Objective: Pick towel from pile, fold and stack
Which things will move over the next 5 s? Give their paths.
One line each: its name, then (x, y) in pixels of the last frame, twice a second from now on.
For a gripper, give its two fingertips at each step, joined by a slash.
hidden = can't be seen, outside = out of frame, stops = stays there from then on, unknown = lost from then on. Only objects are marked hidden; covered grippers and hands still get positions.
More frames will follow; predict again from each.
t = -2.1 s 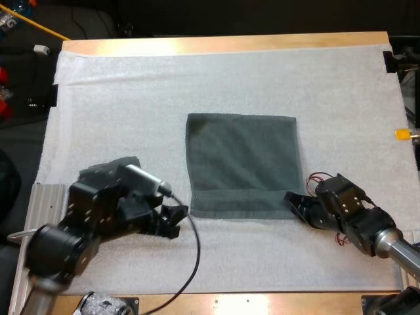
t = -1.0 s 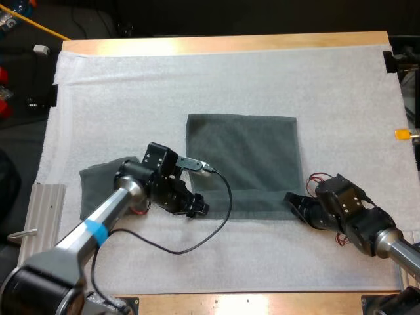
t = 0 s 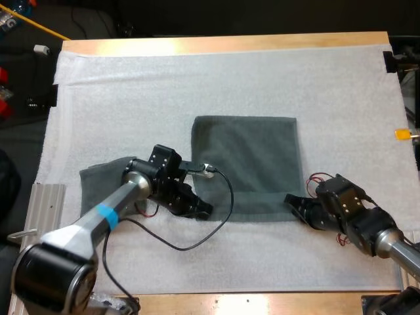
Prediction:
dark gray towel: (247, 169) (250, 198) (249, 202) (246, 192) (245, 189) stops
robot's left gripper: (210, 211)/(211, 211) (213, 240)/(214, 240) (215, 232)/(216, 232) (203, 193)/(204, 193) (206, 197)/(207, 196) (204, 199)/(214, 193) (210, 185)/(223, 175) (217, 187)/(227, 173) (192, 201)/(208, 192) (167, 191)/(185, 185) (170, 187)/(187, 182)
robot's right gripper: (299, 207)/(300, 207) (306, 219)/(307, 219) (302, 225)/(303, 226) (291, 191)/(292, 191) (291, 189)/(292, 190) (277, 180)/(291, 187) (281, 154)/(296, 165) (280, 141)/(292, 153) (276, 161)/(292, 169) (273, 174)/(288, 181) (265, 196)/(280, 197)

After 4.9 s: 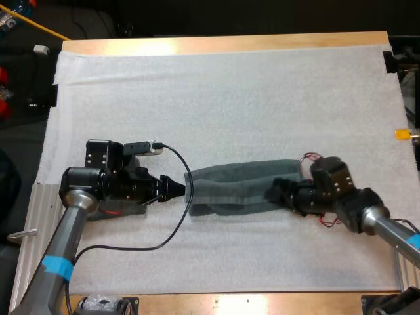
robot's left gripper: (170, 186)/(187, 182) (175, 186)/(191, 184) (187, 203)/(205, 208) (191, 209)/(210, 216) (191, 209)/(210, 216) (191, 209)/(210, 216) (191, 209)/(210, 216) (191, 210)/(210, 215) (194, 203)/(214, 203) (195, 187)/(214, 185) (195, 188)/(214, 186)
robot's right gripper: (268, 192)/(284, 196) (256, 195)/(266, 194) (253, 191)/(253, 191) (250, 201)/(250, 201) (244, 207)/(244, 207) (235, 196)/(235, 196) (233, 146)/(233, 146) (239, 129)/(250, 125) (289, 139)/(315, 131) (327, 143)/(350, 142) (317, 165)/(337, 167)

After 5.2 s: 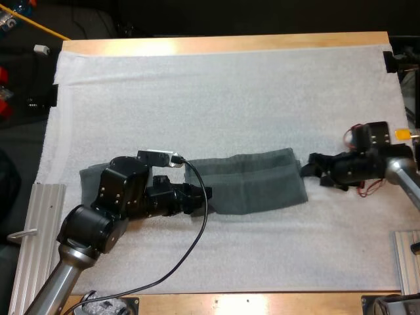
dark gray towel: (245, 183) (245, 183) (260, 187) (274, 190) (289, 194) (277, 192) stops
robot's left gripper: (195, 188)/(214, 186) (194, 191)/(213, 189) (193, 193)/(213, 191) (195, 193)/(215, 193) (198, 195)/(216, 195) stops
robot's right gripper: (306, 172)/(325, 175) (285, 180)/(303, 182) (321, 182)/(322, 182) (364, 186)/(364, 186) (305, 189)/(306, 189) (266, 189)/(267, 189) (244, 190)/(265, 190) (230, 206)/(254, 203) (242, 189)/(267, 182) (287, 206)/(316, 193) (320, 228)/(350, 212)

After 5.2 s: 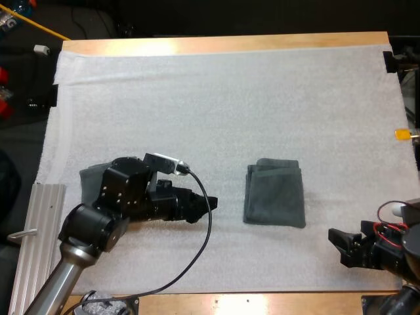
dark gray towel: (274, 193) (274, 193) (274, 193) (274, 193) (274, 193) (280, 192) (267, 189) (210, 176) (173, 179) (136, 182) (114, 185)
robot's left gripper: (196, 194)/(219, 196) (225, 189)/(247, 191) (235, 194)/(259, 192) (245, 202)/(267, 195) (249, 203)/(271, 193) (269, 209)/(292, 202) (272, 199)/(273, 199) (211, 169)/(213, 169) (137, 167)/(138, 167) (116, 183)/(118, 184) (102, 183)/(107, 184)

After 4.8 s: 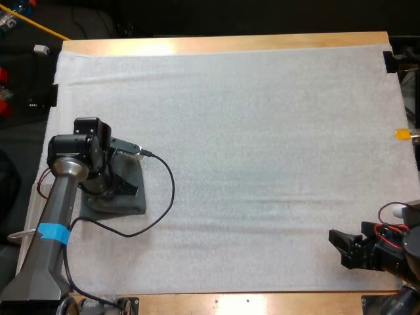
robot's left gripper: (106, 183)/(108, 184) (79, 181)/(106, 184) (93, 175)/(120, 173) (97, 197)/(121, 190) (109, 201)/(132, 193) (105, 164)/(127, 155) (110, 170)/(131, 161) (90, 136)/(113, 127) (81, 145)/(108, 138) (112, 160)/(140, 161) (112, 166)/(141, 168)
robot's right gripper: (330, 235)/(361, 218) (317, 240)/(343, 221) (303, 236)/(322, 213) (301, 236)/(319, 215) (301, 237)/(319, 216) (301, 237)/(319, 216) (300, 237)/(319, 216) (303, 230)/(323, 211) (308, 207)/(325, 195) (294, 177)/(313, 166) (359, 151)/(382, 149)

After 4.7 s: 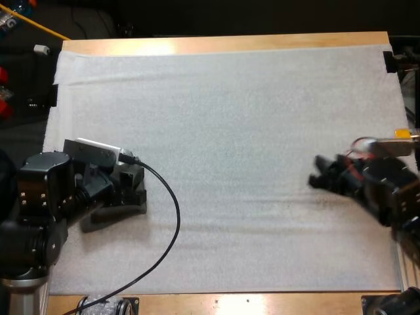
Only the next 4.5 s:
robot's left gripper: (115, 163)/(143, 165) (112, 165)/(141, 169) (93, 176)/(125, 182) (85, 220)/(119, 228) (89, 260)/(121, 269) (94, 269)/(124, 278) (101, 232)/(131, 240) (107, 230)/(136, 238) stops
robot's right gripper: (318, 159)/(339, 152) (380, 158)/(405, 157) (394, 177)/outside (405, 210)/outside (413, 237)/outside (406, 242)/outside (411, 220)/outside (395, 217)/outside stops

